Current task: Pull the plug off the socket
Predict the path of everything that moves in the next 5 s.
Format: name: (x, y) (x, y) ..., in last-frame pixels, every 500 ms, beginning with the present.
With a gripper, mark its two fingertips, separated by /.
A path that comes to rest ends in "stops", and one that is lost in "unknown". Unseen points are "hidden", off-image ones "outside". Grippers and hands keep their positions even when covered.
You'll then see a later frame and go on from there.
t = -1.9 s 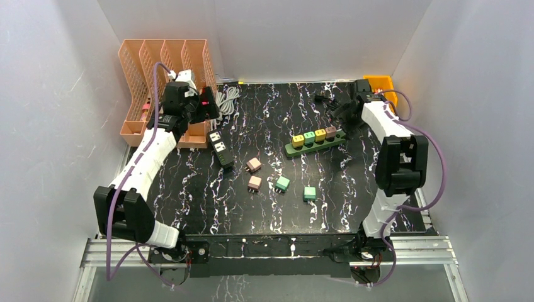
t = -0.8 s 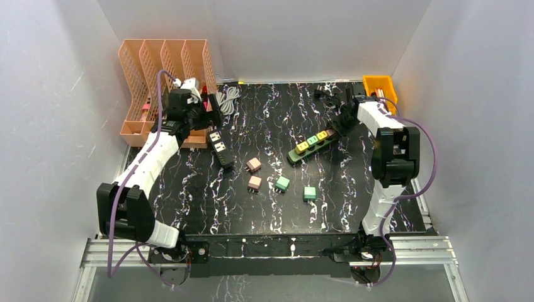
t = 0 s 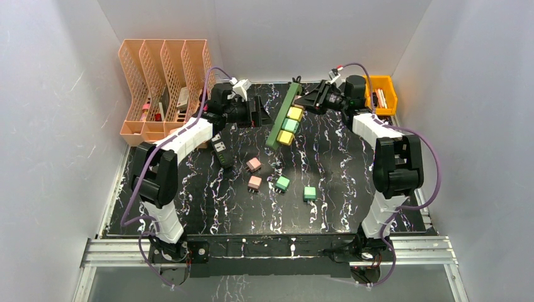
green power strip: (284, 115) (282, 117) (283, 120) (285, 121) (285, 121) (285, 118) (282, 116) (283, 116) (262, 115) (255, 112) (244, 111)
pink plug adapter: (300, 103) (295, 102) (295, 103) (295, 103) (296, 103) (295, 101) (292, 99) (293, 99) (300, 82) (276, 143) (270, 157)
yellow plug adapter: (285, 138) (287, 139) (290, 141) (293, 141) (292, 141) (291, 140) (290, 139) (289, 140) (267, 133) (260, 129) (250, 128)
yellow plug adapter: (295, 113) (293, 113) (294, 115) (295, 115) (295, 115) (294, 113) (291, 112) (292, 112) (270, 109) (264, 105) (253, 104)
green plug adapter: (290, 125) (291, 126) (293, 128) (294, 128) (293, 128) (292, 127) (290, 126) (290, 127) (269, 122) (261, 118) (251, 117)
robot's left gripper: (258, 123)/(274, 122) (274, 123)/(287, 124) (281, 127)/(296, 130) (284, 129)/(300, 129) (287, 128)/(300, 127) (284, 123)/(298, 123) (282, 124)/(295, 124) (281, 123)/(294, 124) (261, 121)/(276, 119) (253, 117)/(267, 114) (242, 117)/(257, 113)
robot's right gripper: (295, 101)/(297, 104) (290, 103)/(292, 105) (290, 103)/(294, 105) (289, 104)/(293, 106) (288, 104)/(293, 106) (288, 100)/(293, 102) (285, 102)/(290, 102) (284, 102)/(290, 101) (297, 85)/(302, 84) (275, 145)/(279, 144) (267, 157)/(271, 157)

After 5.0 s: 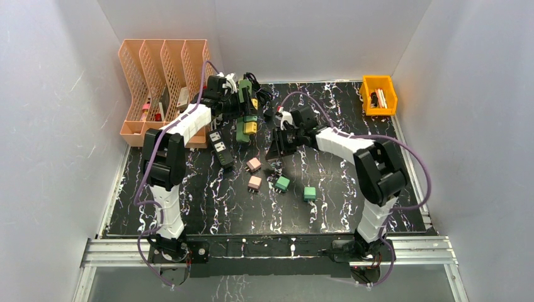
pink plug adapter: (270, 157) (268, 160) (264, 165) stops
robot's right gripper: (267, 157)/(271, 157) (267, 161)/(271, 161) (258, 163)/(262, 162) (256, 167)/(261, 166) (258, 140)/(274, 137) (252, 130)/(266, 128) (247, 126)/(257, 126) (247, 131)/(254, 132) (247, 133)/(251, 132) (249, 133)/(254, 132) (255, 130)/(260, 129)

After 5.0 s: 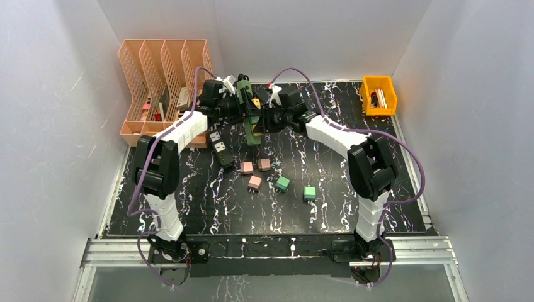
green power strip: (249, 113) (249, 109) (242, 112) (238, 110) (238, 118) (240, 121) (242, 121) stops
yellow plug adapter: (258, 130) (258, 127) (265, 118) (287, 113) (289, 142) stops
yellow plug adapter: (255, 104) (255, 101) (250, 102) (246, 103) (246, 112) (248, 116) stops
green plug adapter: (255, 118) (255, 114) (249, 116) (245, 115) (245, 125) (246, 129) stops
robot's left gripper: (247, 118)/(260, 113) (246, 115)/(259, 110) (243, 115)/(257, 110) (237, 115)/(251, 111) (236, 124)/(251, 122) (238, 126)/(252, 127) (240, 125)/(253, 126) (241, 125)/(254, 126) (239, 125)/(253, 126) (243, 127)/(256, 128) (244, 126)/(257, 128)
robot's right gripper: (255, 130)/(260, 129) (254, 126)/(259, 126) (262, 121)/(266, 121) (288, 114)/(293, 115) (285, 140)/(292, 143) (273, 116)/(287, 118) (246, 113)/(259, 114) (246, 114)/(251, 114) (245, 114)/(249, 114) (251, 116)/(255, 117) (255, 115)/(259, 115)

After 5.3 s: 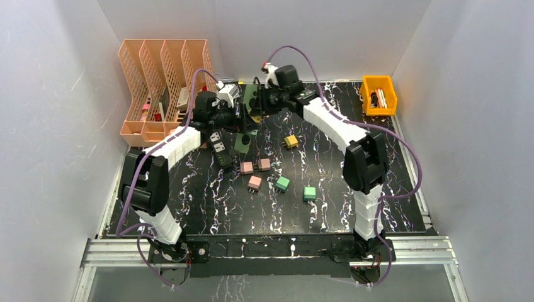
green power strip: (247, 118) (251, 121) (239, 118) (239, 118) (242, 115) (245, 111) (255, 103) (253, 103) (248, 108) (244, 113) (239, 115)
yellow plug adapter: (256, 117) (259, 119) (275, 111) (311, 132) (311, 142) (310, 146) stops
green plug adapter: (252, 129) (255, 132) (246, 128) (246, 128) (249, 124) (253, 119) (259, 110) (255, 111) (249, 114) (246, 118) (245, 119)
robot's left gripper: (244, 124)/(257, 126) (247, 126)/(260, 128) (238, 124)/(252, 125) (237, 124)/(251, 125) (239, 123)/(253, 122) (246, 117)/(258, 113) (257, 109)/(263, 102) (257, 107)/(263, 100) (255, 100)/(260, 95) (252, 104)/(254, 102) (247, 107)/(250, 104)
robot's right gripper: (251, 113)/(256, 113) (257, 116)/(261, 116) (271, 108)/(275, 108) (314, 127)/(319, 128) (304, 137)/(314, 141) (270, 123)/(281, 119) (258, 128)/(264, 126) (260, 125)/(260, 125) (259, 126)/(259, 126) (258, 123)/(259, 123) (248, 106)/(264, 96)

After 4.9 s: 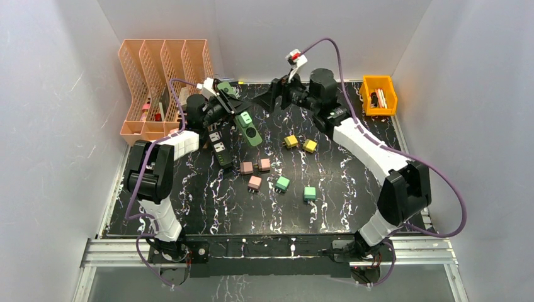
green power strip: (239, 114) (238, 116) (237, 118) (236, 118) (236, 118) (235, 119) (233, 120) (238, 124) stops
green plug adapter: (244, 118) (245, 121) (243, 122) (242, 123) (247, 122) (261, 124) (291, 142) (297, 174) (300, 179) stops
robot's left gripper: (248, 106)/(250, 103) (246, 110)/(249, 107) (242, 109)/(245, 106) (243, 112)/(247, 110) (240, 112)/(245, 111) (230, 117)/(236, 115) (236, 115)/(241, 113) (244, 121)/(248, 119) (241, 132)/(248, 130) (231, 132)/(242, 130) (216, 116)/(236, 113)
robot's right gripper: (253, 99)/(268, 89) (241, 127)/(257, 117) (240, 124)/(244, 121) (243, 127)/(248, 124) (244, 129)/(248, 126) (263, 115)/(268, 112) (291, 147)/(295, 146) (294, 176)/(299, 176) (291, 177)/(307, 177) (292, 169)/(310, 168) (292, 167)/(310, 165)

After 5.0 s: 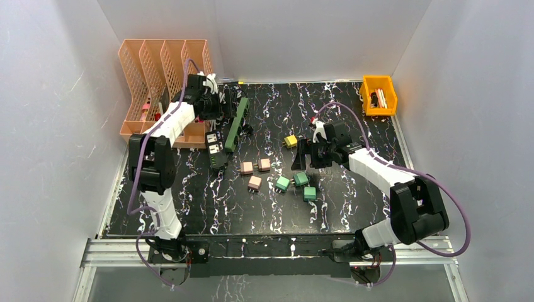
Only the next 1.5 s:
robot's left gripper: (216, 118)/(236, 115) (210, 98)/(231, 97) (196, 101)/(219, 99) (183, 111)/(208, 110)
robot's right gripper: (293, 167)/(310, 165) (294, 159)/(312, 157) (303, 143)/(324, 144) (317, 132)/(338, 138)

